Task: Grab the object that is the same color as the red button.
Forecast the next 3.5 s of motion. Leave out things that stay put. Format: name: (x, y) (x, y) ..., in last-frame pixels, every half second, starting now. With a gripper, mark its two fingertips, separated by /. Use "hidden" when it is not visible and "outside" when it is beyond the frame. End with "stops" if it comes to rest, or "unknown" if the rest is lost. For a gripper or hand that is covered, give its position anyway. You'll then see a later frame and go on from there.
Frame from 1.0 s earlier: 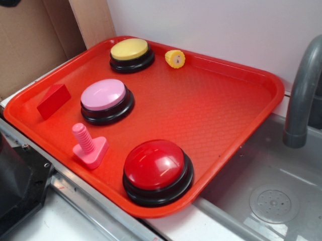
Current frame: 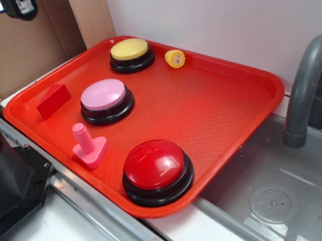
red triangular block: (54, 100) (54, 100) (54, 100) (54, 101) (53, 102) (50, 101) (51, 94) (65, 82)
robot's right gripper: (8, 11)/(32, 16) (16, 35)/(43, 38) (28, 69)/(56, 68) (40, 89)/(67, 85) (44, 100)/(70, 97) (48, 101)/(69, 98) (52, 97)/(68, 96) (74, 73)/(89, 79)

